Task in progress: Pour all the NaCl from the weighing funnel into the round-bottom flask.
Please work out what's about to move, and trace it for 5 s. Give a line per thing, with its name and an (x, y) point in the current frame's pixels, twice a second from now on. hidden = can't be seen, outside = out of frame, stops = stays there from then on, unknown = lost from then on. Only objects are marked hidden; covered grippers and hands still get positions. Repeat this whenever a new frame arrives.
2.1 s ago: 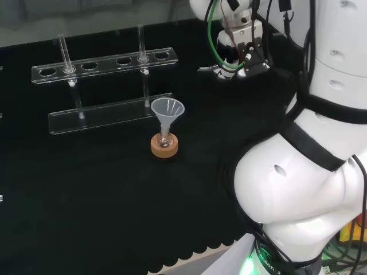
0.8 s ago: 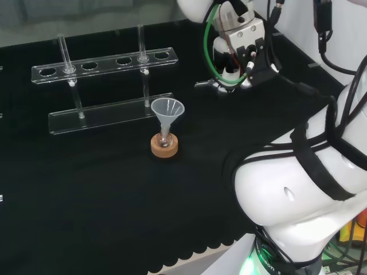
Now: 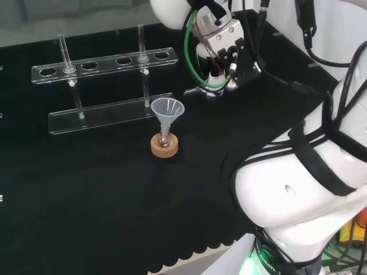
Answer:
glass weighing funnel: (203, 89) (197, 91) (193, 95) (194, 95) (190, 97) (186, 98) (184, 97) (188, 97) (189, 96) (181, 94) (176, 85)
white NaCl powder: hidden hidden hidden hidden hidden hidden hidden (167, 124) (164, 144) stops
robot's hand: (214, 91) (208, 92) (205, 94) (206, 94) (201, 93) (198, 93) (197, 91) (199, 90) (206, 91) (192, 90) (188, 82)

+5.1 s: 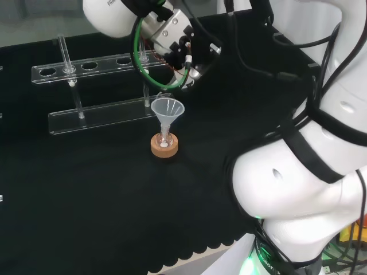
glass weighing funnel: (175, 83) (176, 88) (179, 94) (181, 96) (180, 98) hidden hidden hidden hidden hidden hidden
robot's hand: (188, 78) (188, 76) (195, 88) (192, 88) (194, 87) (192, 86) (190, 86) (190, 86) (194, 84) stops

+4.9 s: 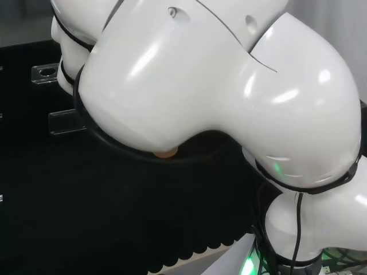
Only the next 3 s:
robot's hand: (190, 83) (192, 81) (195, 79) (201, 78) (194, 79) (199, 76) (204, 75)

